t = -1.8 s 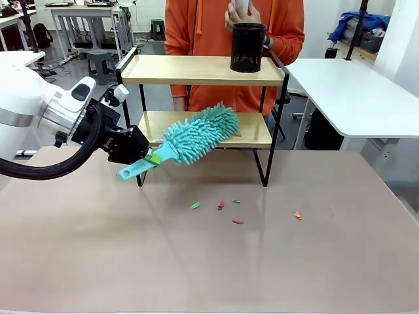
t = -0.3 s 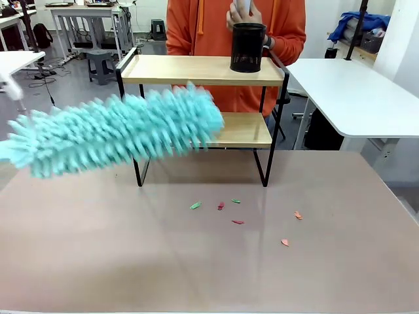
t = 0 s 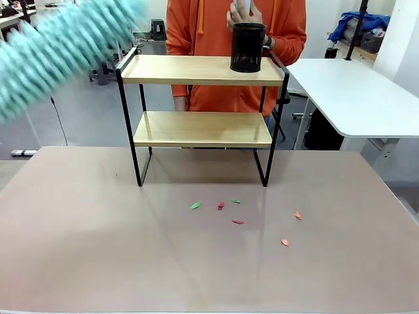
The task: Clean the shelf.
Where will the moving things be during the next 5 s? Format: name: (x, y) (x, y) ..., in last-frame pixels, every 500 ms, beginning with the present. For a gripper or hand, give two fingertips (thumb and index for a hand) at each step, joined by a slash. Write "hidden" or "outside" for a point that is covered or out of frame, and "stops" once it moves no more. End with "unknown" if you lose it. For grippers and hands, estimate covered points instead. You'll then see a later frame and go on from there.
turquoise microfiber duster: (49, 56) (13, 23) (25, 64) (29, 79) (28, 78) (23, 54) (13, 13) (74, 93) (135, 172) (153, 193) (155, 193)
white box-shaped power strip: (242, 8) (243, 8) (243, 8) (243, 10) (231, 64) (227, 104) (231, 114) stops
hand on the left: (185, 126)/(181, 135) (185, 126)/(182, 135) (186, 126)/(182, 135) (186, 126)/(183, 135) (186, 125)/(183, 134) (186, 125)/(183, 134) (187, 124)/(183, 133) (191, 123)/(187, 132) (195, 122)/(192, 131) (179, 125)/(176, 134) (176, 126)/(173, 135)
hand on the right: (251, 1)/(232, 4) (252, 1)/(232, 4) (253, 2)/(232, 5) (252, 4)/(232, 8) (237, 52)/(226, 57) (232, 87)/(226, 92) (240, 94)/(234, 99) (256, 113)/(252, 120) (272, 132)/(269, 140) (266, 131)/(264, 141) (264, 128)/(262, 140)
robot's left gripper: outside outside (1, 114)/(1, 118) outside outside outside outside outside (3, 178)/(11, 182) (40, 187)/(46, 191) (47, 181)/(51, 186)
robot's right gripper: outside outside outside outside outside outside outside (389, 149)/(406, 124) (364, 147)/(380, 123) (269, 175)/(275, 151) (236, 214)/(241, 191)

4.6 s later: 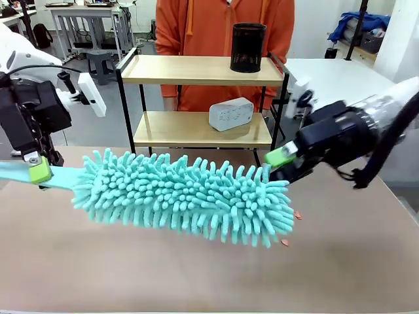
turquoise microfiber duster: (154, 194) (156, 193) (158, 193) (158, 193) (159, 193) (170, 192) (198, 186) (285, 89) (406, 13) (390, 86) (386, 122)
hand on the left: (175, 126)/(172, 135) (177, 126)/(173, 135) (179, 126)/(175, 135) (181, 125)/(178, 134) (183, 125)/(179, 134) (182, 125)/(178, 134) (181, 125)/(178, 135) (182, 127)/(179, 136) stops
hand on the right: (264, 130)/(261, 141) (264, 128)/(262, 139) (265, 127)/(262, 138) (268, 128)/(265, 139) (271, 130)/(268, 141) (270, 131)/(267, 141) (268, 131)/(266, 142) (267, 132)/(265, 142) (268, 131)/(266, 141) (278, 133)/(276, 141) (323, 97)/(338, 111)
robot's left gripper: (40, 183)/(46, 188) (48, 182)/(53, 186) (51, 184)/(55, 188) (50, 185)/(55, 189) (42, 174)/(61, 192) (47, 154)/(67, 174) (48, 110)/(57, 141) (16, 73)/(33, 109) stops
robot's right gripper: (258, 186)/(263, 162) (235, 216)/(239, 193) (229, 213)/(230, 209) (230, 212)/(230, 212) (231, 215)/(231, 211) (237, 212)/(237, 208) (268, 208)/(270, 203) (344, 131)/(352, 125) outside (414, 115)/(416, 108) (402, 136)/(404, 129)

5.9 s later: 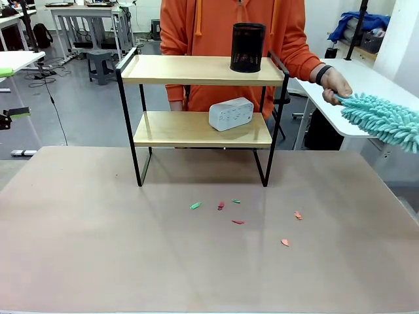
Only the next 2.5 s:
turquoise microfiber duster: (384, 118) (341, 87) (298, 55) (255, 23) (239, 26) (229, 27)
hand on the left: (181, 130)/(178, 139) (178, 130)/(175, 139) (174, 130)/(171, 140) (171, 131)/(168, 140) (166, 131)/(163, 140) (163, 132)/(160, 141)
hand on the right: (342, 96)/(338, 103) (312, 87)/(308, 93) (283, 78)/(278, 83) (254, 69)/(249, 73) (245, 70)/(240, 76) (239, 71)/(234, 77)
robot's left gripper: (14, 73)/(32, 110) (14, 73)/(32, 110) (15, 72)/(34, 109) (85, 106)/(99, 143) (83, 104)/(96, 141) (82, 104)/(96, 140)
robot's right gripper: (402, 141)/(407, 123) (402, 146)/(409, 117) (398, 148)/(409, 110) (330, 147)/(338, 109) (338, 147)/(346, 109) (338, 147)/(347, 110)

